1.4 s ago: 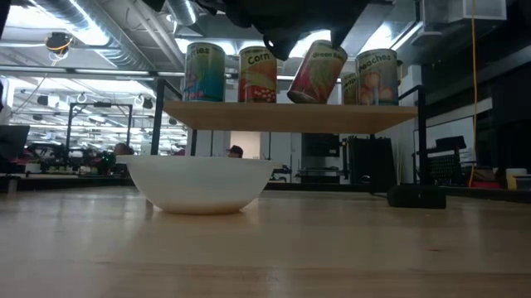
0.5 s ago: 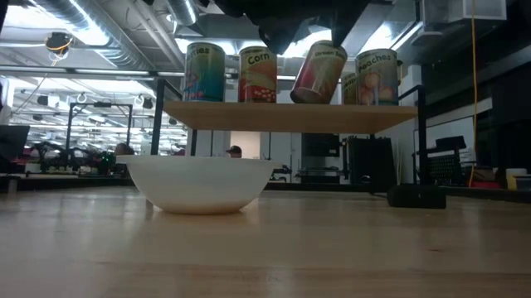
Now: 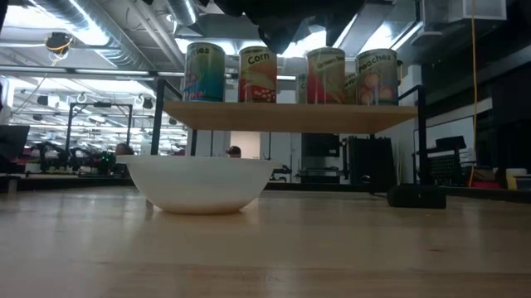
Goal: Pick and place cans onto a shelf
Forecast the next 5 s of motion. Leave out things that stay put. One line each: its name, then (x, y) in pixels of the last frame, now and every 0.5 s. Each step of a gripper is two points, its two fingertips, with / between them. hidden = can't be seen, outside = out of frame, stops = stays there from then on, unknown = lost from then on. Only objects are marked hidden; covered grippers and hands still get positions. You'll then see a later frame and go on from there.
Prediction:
robot's left gripper: outside outside outside outside outside (113, 14)/(108, 12) (124, 44)/(120, 42) (128, 60)/(125, 58) (139, 69)/(137, 68) (139, 72)/(137, 71) (134, 71)/(130, 69)
robot's right gripper: (331, 47)/(330, 49) (325, 44)/(325, 45) outside outside outside outside outside (451, 14)/(447, 16) (451, 39)/(448, 41) (452, 69)/(448, 71) (443, 92)/(440, 93)

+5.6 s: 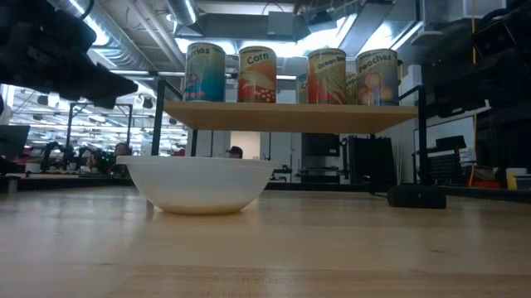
robot's left gripper: (135, 86)/(132, 84) (135, 82)/(132, 80) (136, 71)/(132, 70) (138, 74)/(135, 72) (136, 66)/(133, 64) (134, 57)/(131, 55) (134, 57)/(131, 55) (145, 72)/(144, 72) stops
robot's right gripper: (443, 92)/(440, 93) (442, 93)/(439, 94) (442, 93)/(439, 93) (442, 92)/(439, 93) (443, 82)/(440, 83) (448, 55)/(445, 56) (448, 56)/(445, 57) (448, 56)/(445, 57) (444, 58)/(441, 59) (430, 66)/(428, 67) (431, 67)/(428, 67)

